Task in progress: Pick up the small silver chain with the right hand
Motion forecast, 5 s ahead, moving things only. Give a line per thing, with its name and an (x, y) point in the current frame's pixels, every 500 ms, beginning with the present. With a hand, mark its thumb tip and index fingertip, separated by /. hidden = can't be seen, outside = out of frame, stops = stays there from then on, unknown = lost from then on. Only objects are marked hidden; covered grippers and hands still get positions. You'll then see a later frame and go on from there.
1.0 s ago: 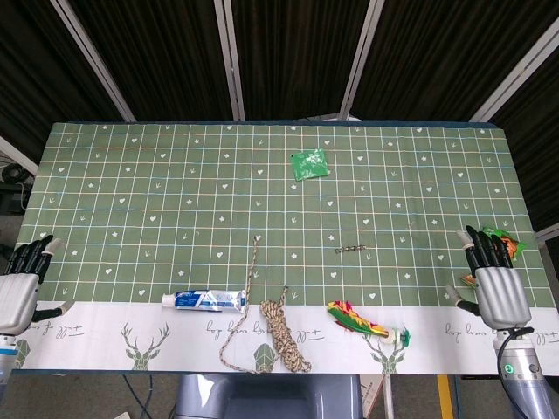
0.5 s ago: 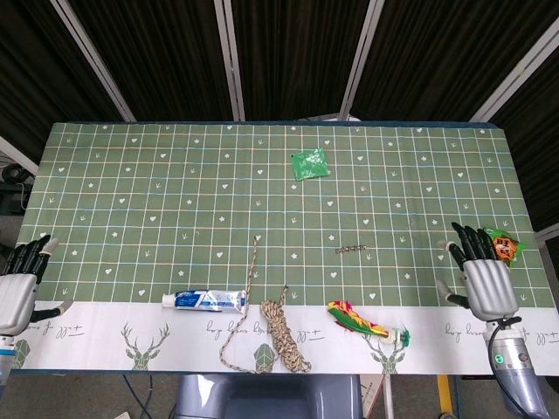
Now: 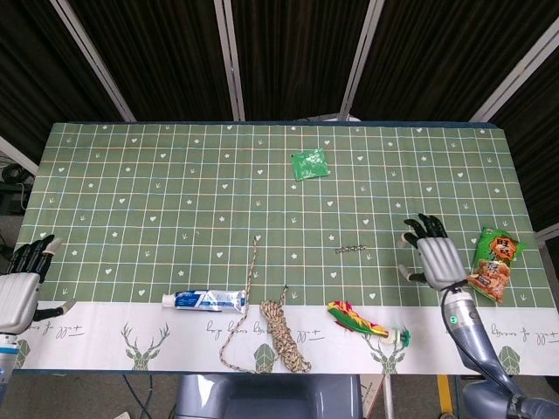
small silver chain: (350, 249) (350, 249) (350, 249) (350, 249) (350, 249) (352, 247) (356, 239) (368, 230) (379, 219) (398, 212) (416, 217)
right robot hand: (400, 266)/(399, 244) (369, 256)/(370, 237) (366, 251)/(367, 239) (365, 251)/(366, 243) (363, 250)/(364, 245) (363, 248)/(364, 244) (368, 240)/(369, 235) (375, 232)/(376, 227) (387, 222)/(390, 217) (401, 215)/(407, 210) (421, 220)/(424, 215)

